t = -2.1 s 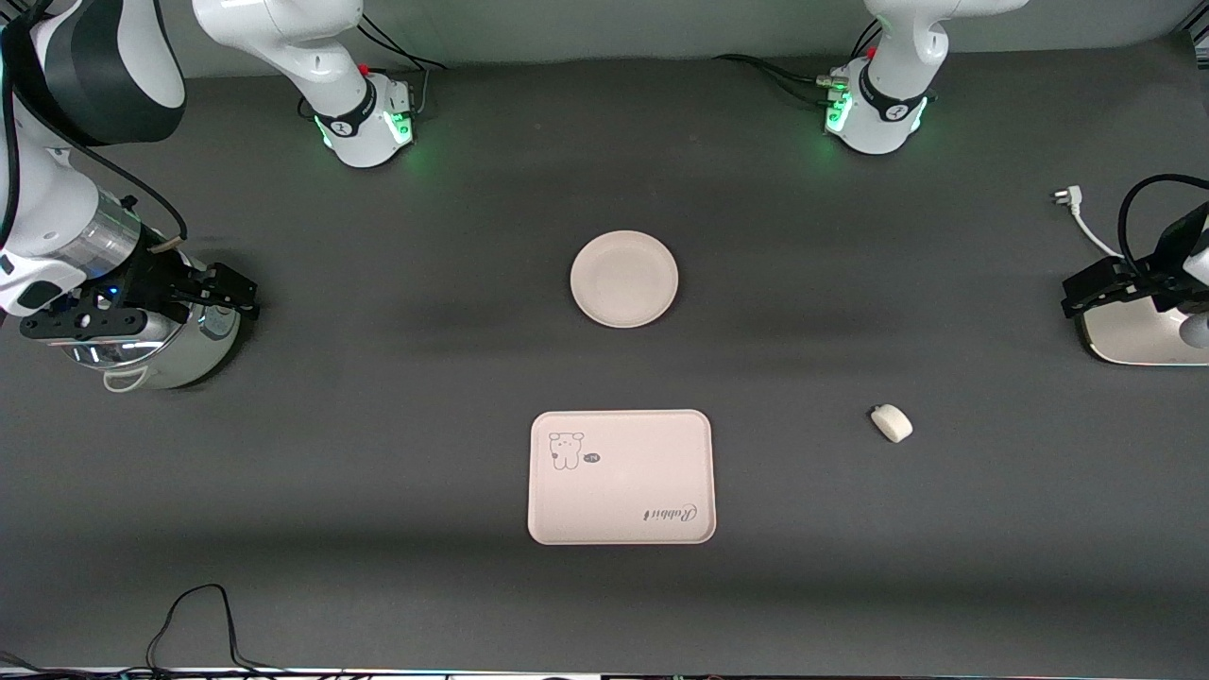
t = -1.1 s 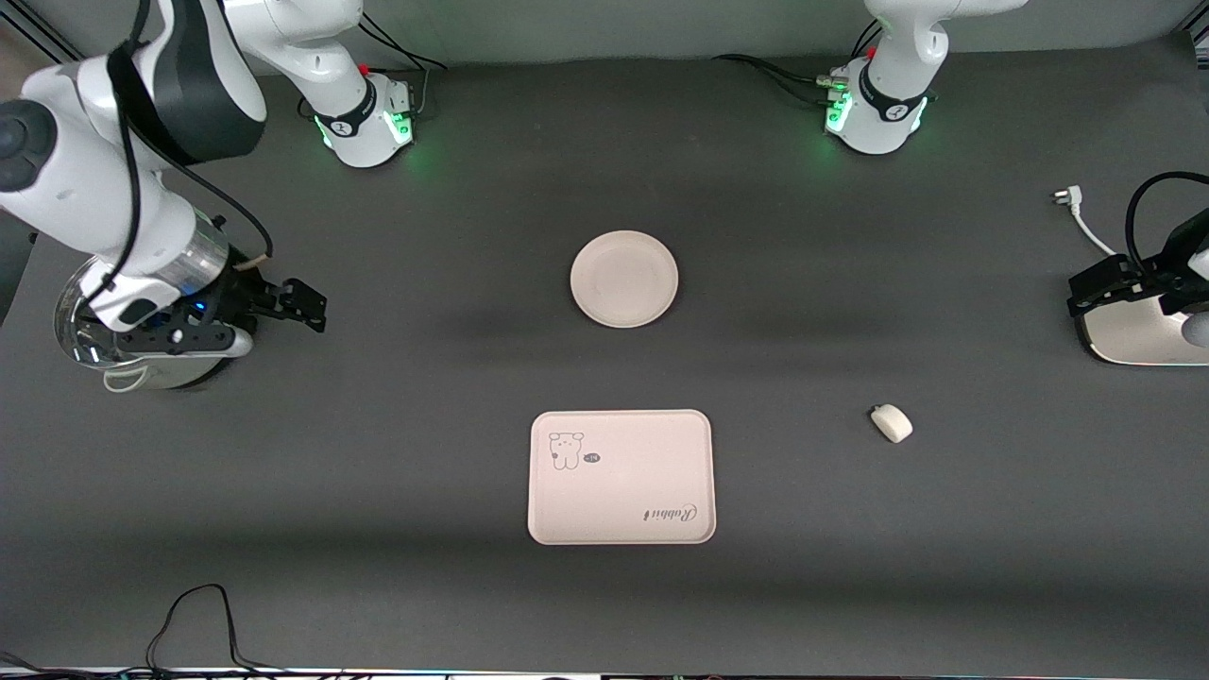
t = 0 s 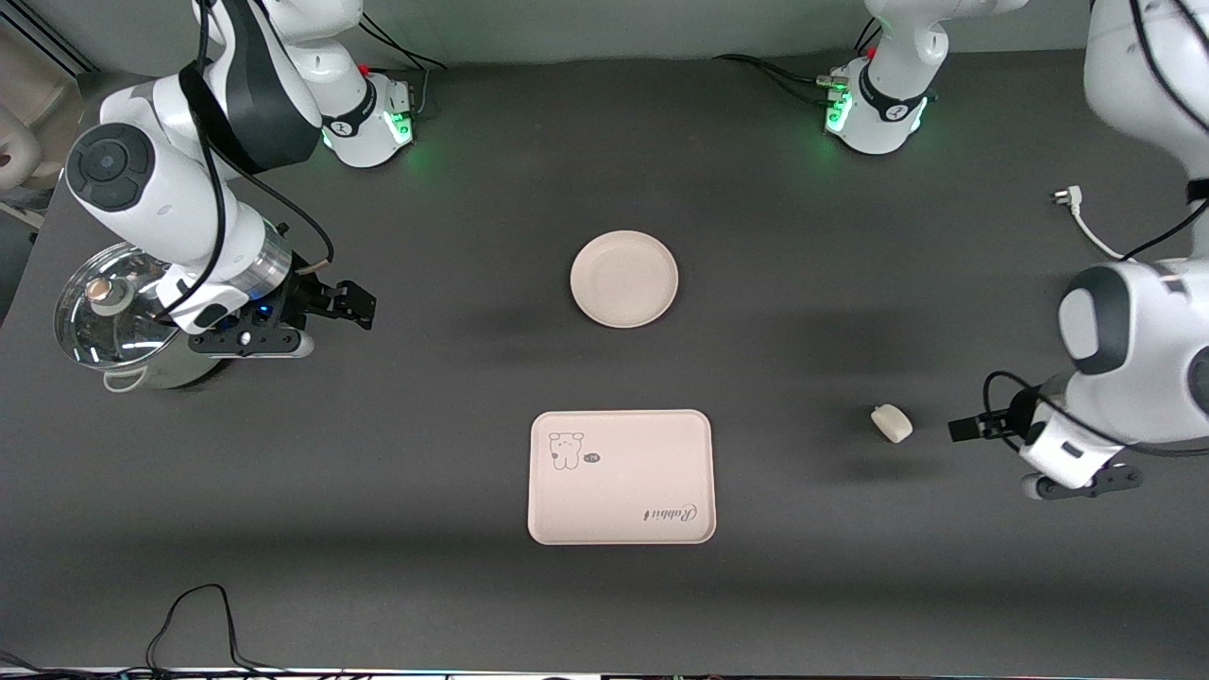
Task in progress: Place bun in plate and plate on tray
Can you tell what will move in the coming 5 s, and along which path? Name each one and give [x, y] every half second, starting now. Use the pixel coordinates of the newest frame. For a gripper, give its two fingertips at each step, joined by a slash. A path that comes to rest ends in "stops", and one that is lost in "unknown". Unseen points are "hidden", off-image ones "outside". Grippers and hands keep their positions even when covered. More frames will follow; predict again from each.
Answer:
small white bun: [892, 423] [892, 423] [892, 423] [895, 422] [931, 413] [1052, 381] [925, 370] [799, 359] hidden hidden hidden
robot's left gripper: [954, 432]/[1012, 423] [907, 452]/[954, 436] [881, 446]/[924, 430] [875, 440]/[903, 430] [928, 428]/[934, 425] [1058, 397]/[1066, 395] [1065, 375]/[1074, 374] [862, 376]/[870, 373] [681, 329]/[688, 327] [640, 298]/[647, 295] [626, 290]/[635, 287]
robot's right gripper: [306, 324]/[367, 324] [298, 316]/[360, 316] [278, 321]/[342, 317] [266, 329]/[333, 322] [235, 317]/[302, 314] [245, 302]/[312, 300] [277, 288]/[343, 286] [313, 278]/[378, 276] [364, 285]/[422, 280] [365, 287]/[423, 282] [383, 300]/[440, 295]

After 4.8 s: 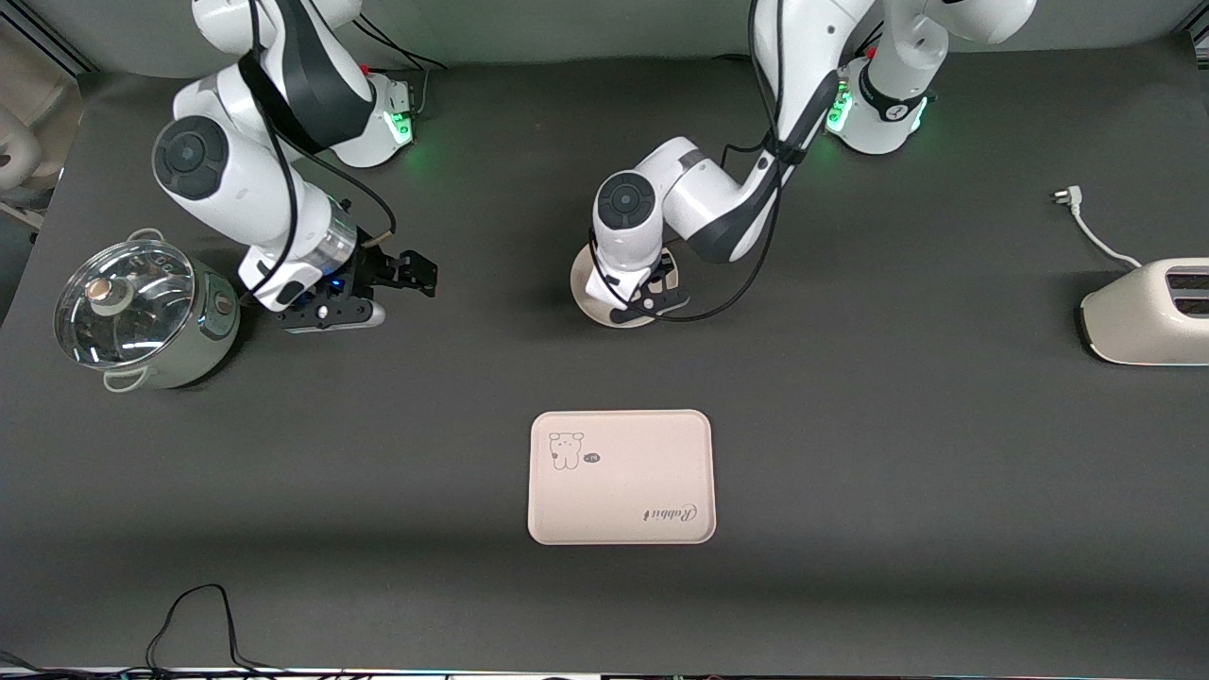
small white bun: hidden hidden hidden [622, 285] [622, 285] [622, 285] [629, 287] [635, 298] [642, 348] [626, 448] [627, 480]
round beige plate: [623, 278] [623, 278] [623, 278] [623, 278] [623, 278] [623, 278] [631, 281] [635, 293] [644, 342] [628, 443] [629, 475]
robot's left gripper: [630, 290]/[637, 288] [620, 290]/[637, 283] [629, 316]/[675, 293] [853, 382]/[912, 353] [964, 391]/[1035, 371] [1031, 383]/[1107, 366] [1019, 359]/[1097, 347] [1014, 330]/[1091, 318] stops
robot's right gripper: [374, 296]/[431, 291] [389, 301]/[445, 296] [420, 303]/[476, 299] [490, 300]/[542, 298] [535, 281]/[582, 278] [558, 283]/[591, 280] [580, 285]/[582, 284] [582, 291]/[584, 291] [581, 338]/[584, 338] [563, 435]/[566, 435] [572, 464]/[575, 464]

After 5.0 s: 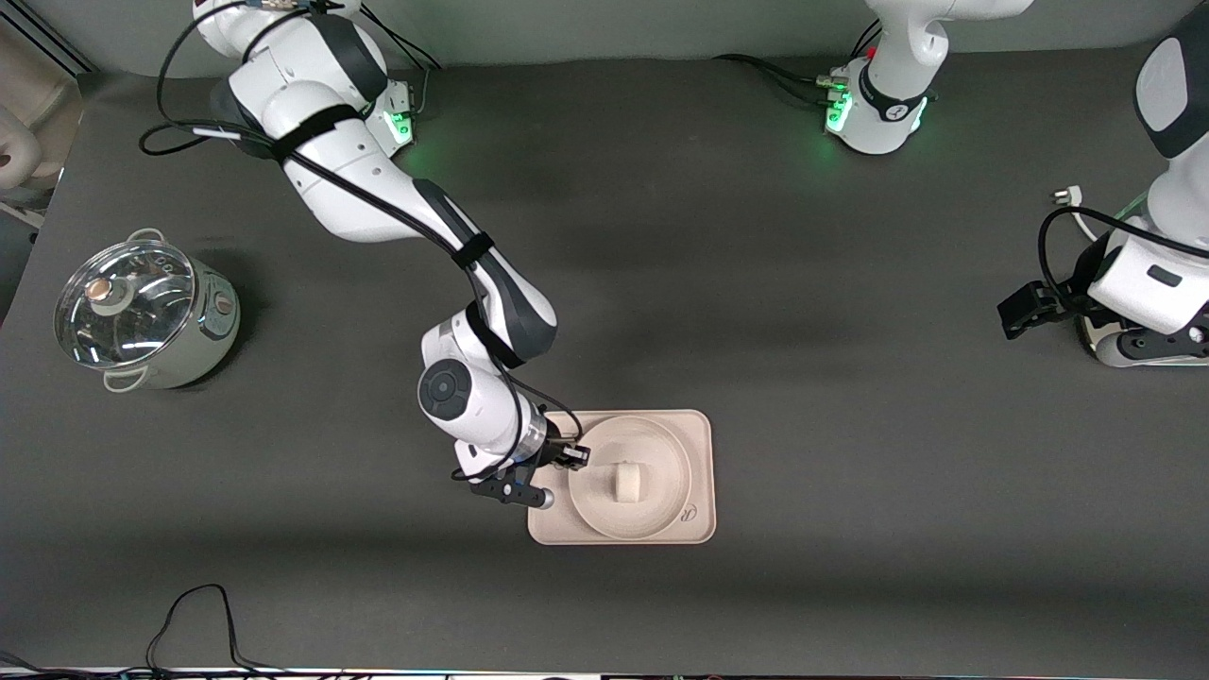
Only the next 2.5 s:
robot's right gripper: [573, 464]/[575, 465] [570, 470]/[583, 472] [511, 478]/[562, 483] [358, 407]/[419, 410] [165, 301]/[230, 303] [144, 287]/[210, 292]

